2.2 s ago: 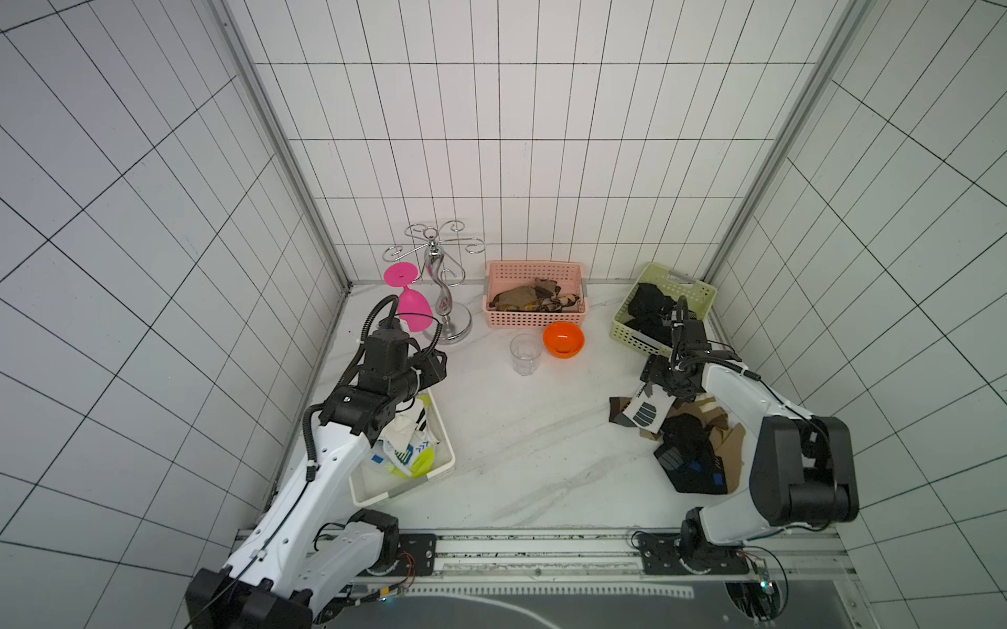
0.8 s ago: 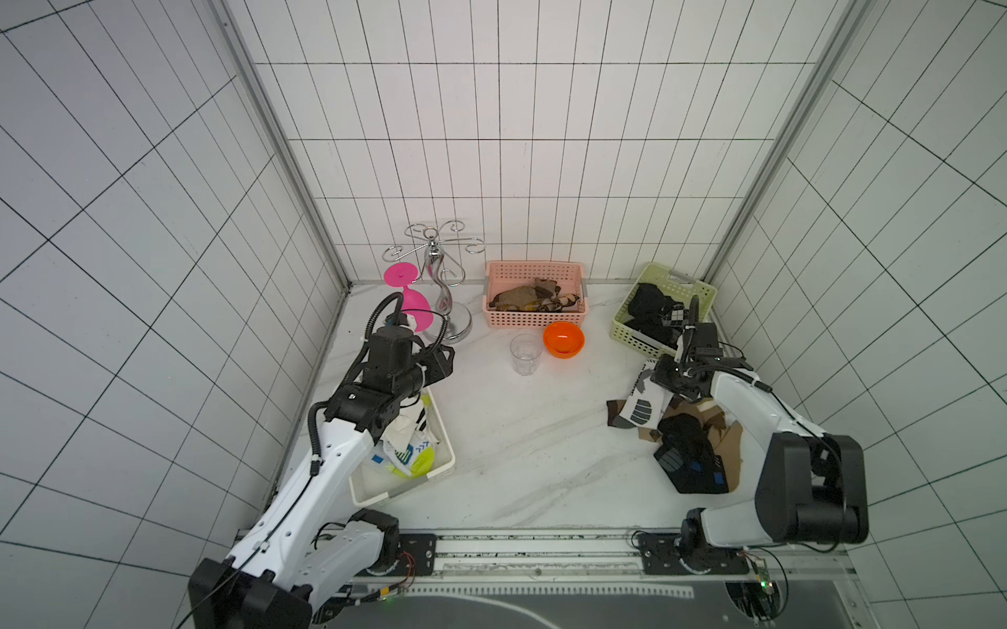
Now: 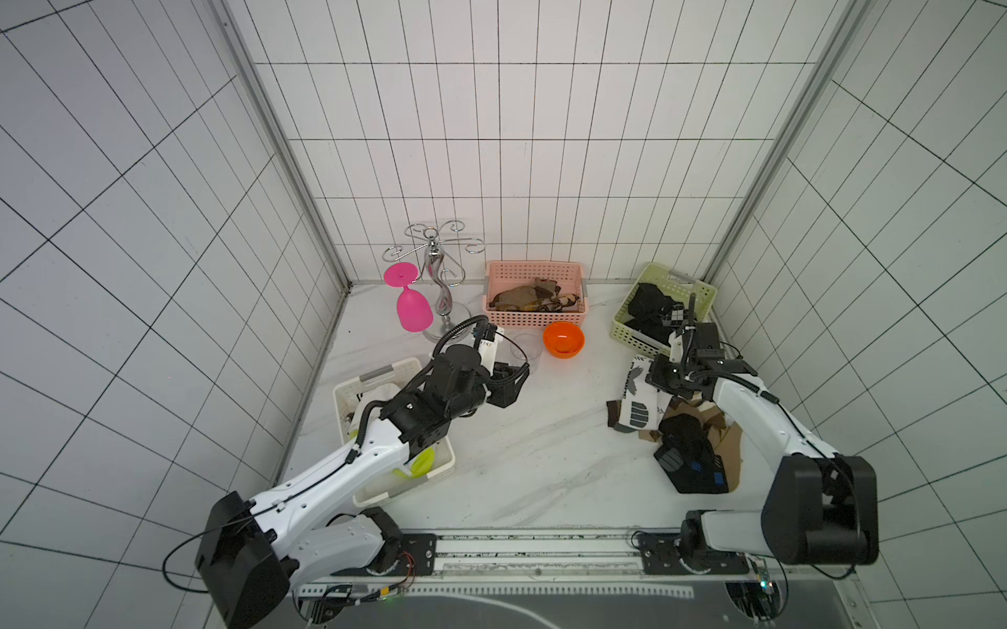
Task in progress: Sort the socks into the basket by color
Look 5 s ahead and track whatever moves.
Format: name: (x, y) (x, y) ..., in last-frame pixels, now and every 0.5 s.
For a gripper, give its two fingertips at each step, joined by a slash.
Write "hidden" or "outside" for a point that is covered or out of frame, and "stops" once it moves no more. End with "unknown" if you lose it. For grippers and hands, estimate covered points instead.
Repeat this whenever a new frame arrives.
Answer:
white sock with grey pattern: (640, 395) (640, 396) (640, 396) (639, 393) (634, 394) (629, 395) (610, 384) (582, 375) (569, 381) (565, 385) (555, 373)
left gripper: (518, 365)/(526, 381) (519, 363)/(527, 379) (521, 363)/(529, 379) (521, 363)/(529, 379) (522, 363)/(529, 379) (524, 363)/(530, 379) (543, 377)/(554, 386) (565, 389)/(582, 396) (568, 379)/(584, 389) (570, 374)/(582, 382) (563, 363)/(568, 368)
right gripper: (647, 377)/(653, 385) (647, 385)/(658, 395) (647, 395)/(659, 403) (650, 392)/(658, 399) (644, 389)/(651, 396) (638, 387)/(643, 392) (619, 375)/(623, 379) (592, 365)/(594, 368) (580, 363)/(581, 367) (577, 355)/(579, 360) (579, 349)/(581, 354)

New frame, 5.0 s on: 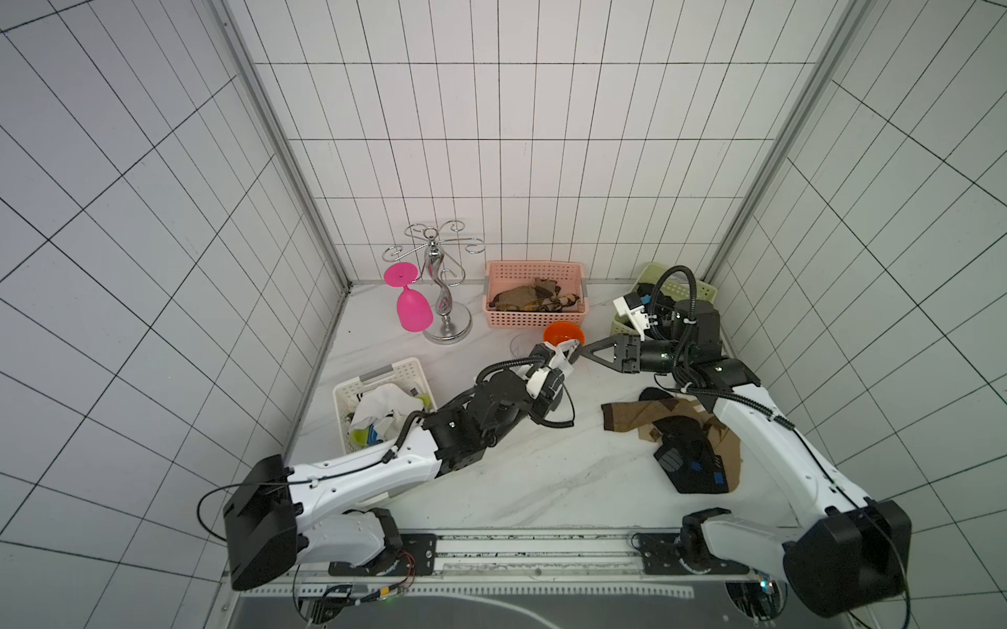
white sock with grey pattern: (555, 373) hidden (403, 412) (402, 416) (403, 418) (399, 414) stops
brown sock with dark cuff: (644, 415) (644, 415) (644, 415) (644, 415) (644, 415) (644, 415) (644, 415) (644, 415) (641, 414) (637, 413) (625, 398)
left gripper: (563, 363)/(568, 368) (452, 377)/(457, 382) (403, 401)/(408, 403) (402, 415)/(408, 415) (406, 421)/(418, 419) (399, 410)/(420, 404) (408, 387)/(428, 385) (451, 358)/(467, 365) (467, 341)/(482, 334) (472, 334)/(487, 324) (491, 341)/(506, 336)
right gripper: (579, 349)/(581, 354) (580, 350)/(588, 361) (581, 354)/(588, 364) (581, 356)/(589, 366) (582, 358)/(590, 367) (588, 367)/(597, 376) (598, 380)/(609, 389) (602, 397)/(615, 404) (610, 407)/(620, 412) (610, 408)/(617, 412) (606, 393)/(610, 396)

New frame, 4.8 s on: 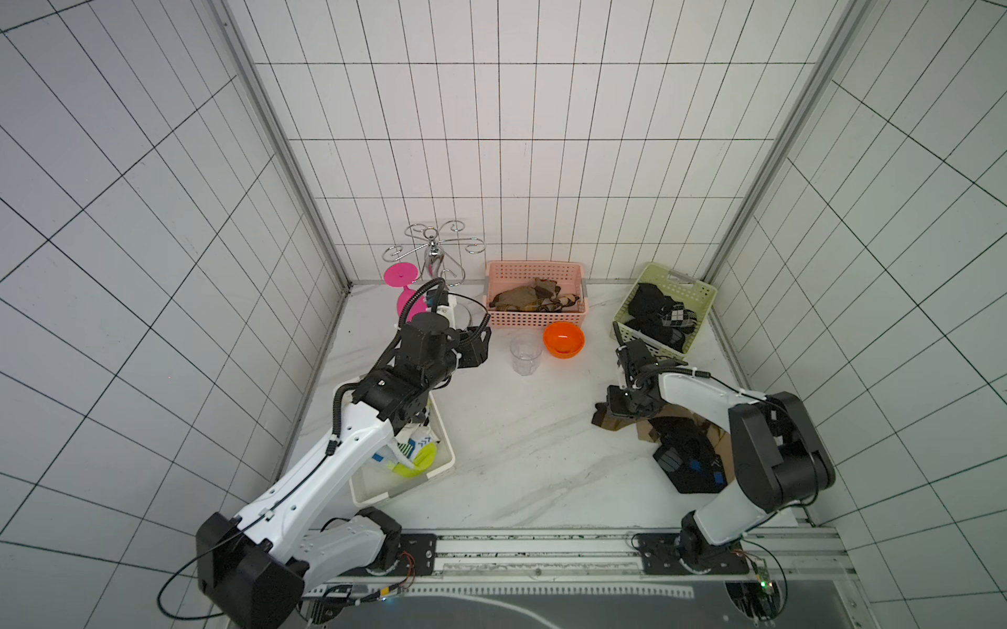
brown sock with dark cuff: (634, 412) (612, 376) (566, 355) (574, 337) (568, 327) (573, 326) (577, 344) (577, 333) (551, 310) (538, 295) (538, 294)
left gripper: (474, 332)/(489, 322) (516, 354)/(530, 355) (546, 379)/(565, 381) (559, 363)/(581, 373) (564, 350)/(584, 361) (566, 343)/(582, 354) (568, 354)/(574, 357) (573, 316)/(579, 319) (553, 289)/(559, 292) (531, 282)/(538, 284) (526, 287)/(532, 288)
right gripper: (609, 407)/(614, 410) (601, 371)/(604, 374) (585, 338)/(587, 343) (578, 323)/(580, 327) (578, 316)/(579, 319) (579, 314)/(581, 319) (585, 316)/(592, 327) (590, 327)/(595, 343) (597, 328)/(604, 343) (602, 329)/(611, 343) (603, 330)/(612, 344)

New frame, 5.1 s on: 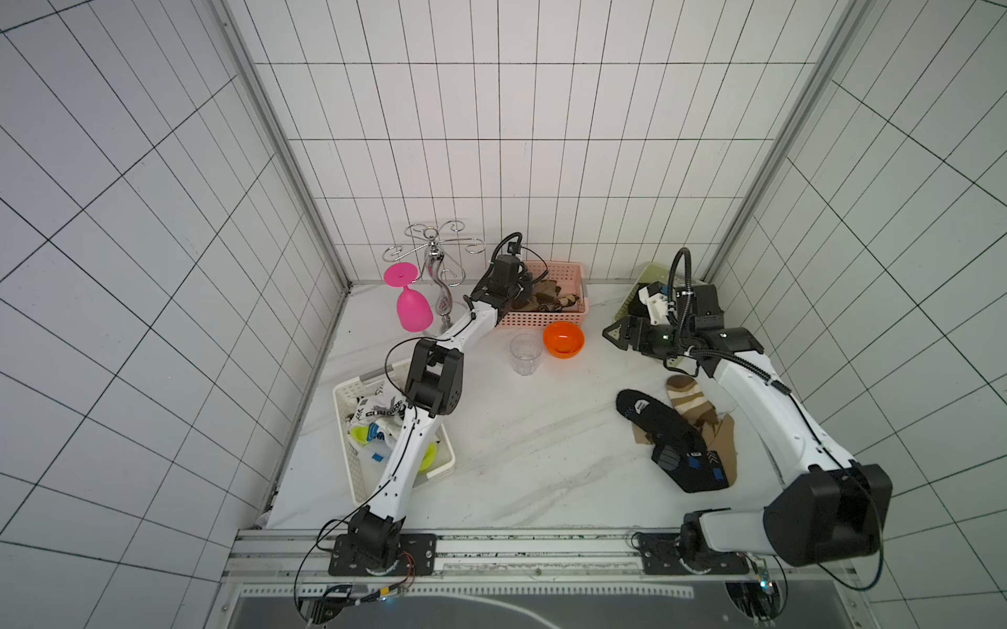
short black sock: (666, 423) (666, 423) (666, 423) (666, 423) (666, 423) (666, 423) (666, 423) (659, 412) (648, 363) (655, 315) (658, 323)
left gripper: (526, 288)/(532, 289) (526, 292)/(541, 294) (522, 288)/(540, 291) (519, 279)/(537, 283) (522, 291)/(539, 295) (518, 321)/(532, 326) (519, 324)/(533, 329) (526, 327)/(540, 332) (532, 331)/(544, 338) (532, 336)/(545, 344) (535, 343)/(548, 349)
right gripper: (603, 330)/(612, 344) (599, 330)/(609, 344) (598, 329)/(607, 343) (601, 337)/(613, 350) (612, 362)/(626, 372) (637, 392)/(655, 403) (644, 410)/(658, 420) (637, 401)/(644, 406) (642, 352)/(648, 357) (654, 311)/(660, 314) (650, 321)/(658, 327)

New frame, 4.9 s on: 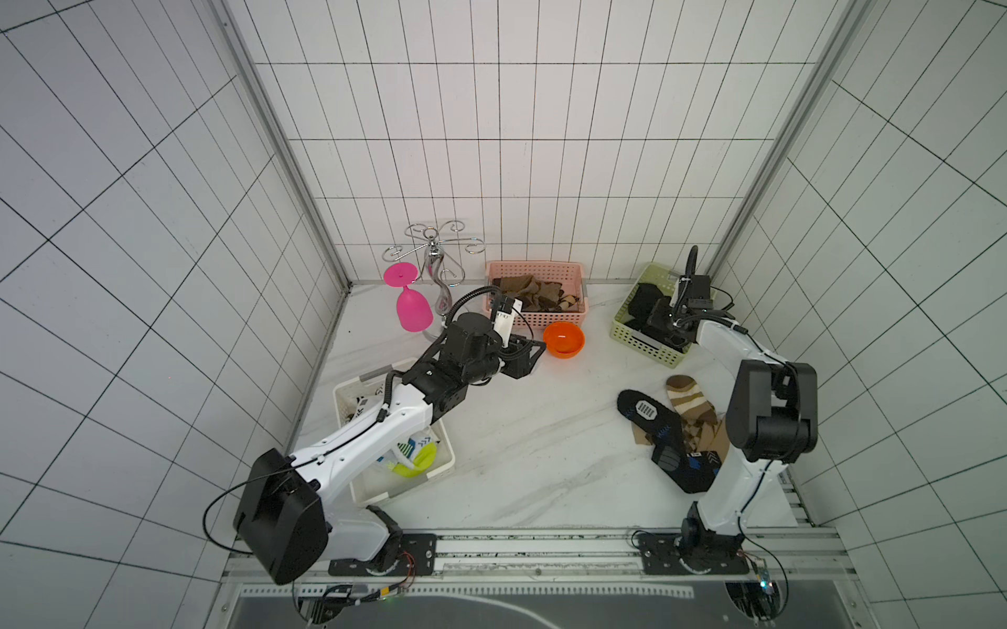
long black sock with blue marks: (678, 448) (678, 448) (678, 448) (678, 448) (678, 448) (675, 447) (670, 443) (666, 436) (650, 409) (632, 355) (645, 308)
left gripper: (533, 341)/(546, 348) (541, 349)/(554, 355) (551, 357)/(563, 363) stops
right gripper: (651, 321)/(658, 326) (647, 322)/(661, 332) (653, 300)/(669, 311) (642, 326)/(658, 337) (626, 379)/(643, 388) (620, 401)/(637, 409) (622, 398)/(629, 403) (618, 387)/(626, 392) (622, 348)/(628, 352) (626, 307)/(632, 311) (654, 264)/(661, 269)

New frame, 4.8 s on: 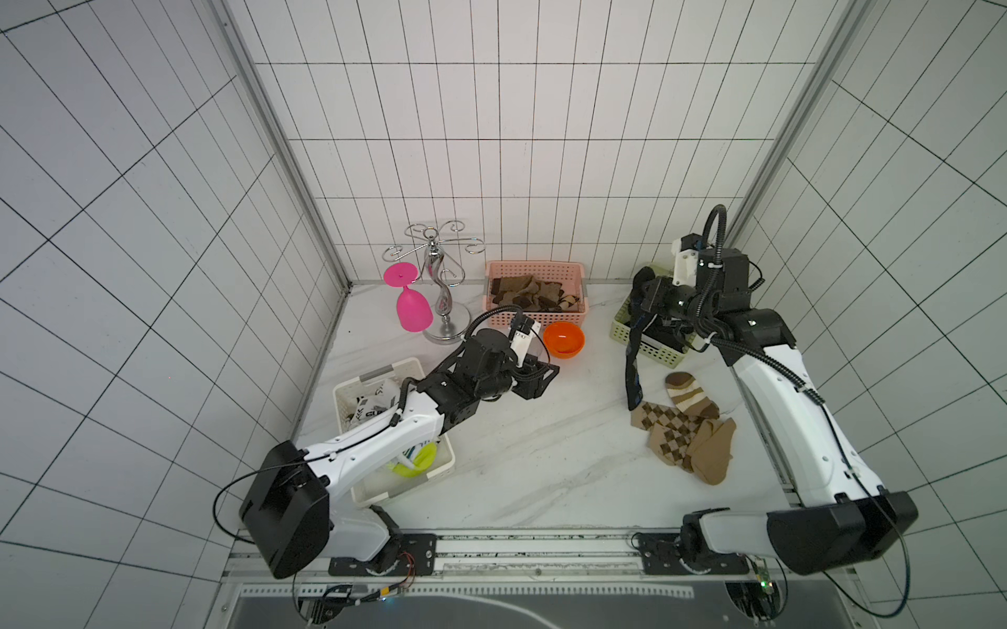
long black sock with blue marks: (637, 332) (658, 272) (662, 279) (666, 287) (668, 296) (663, 310) stops
right gripper: (644, 286)/(650, 291) (670, 231)/(677, 236) (674, 239)/(681, 244) (678, 247)/(684, 252) (679, 260)/(685, 265) (666, 294)/(672, 299) (652, 314)/(660, 319) (648, 308)/(664, 317) (649, 297)/(666, 306) (645, 314)/(661, 325) (642, 358)/(659, 369)

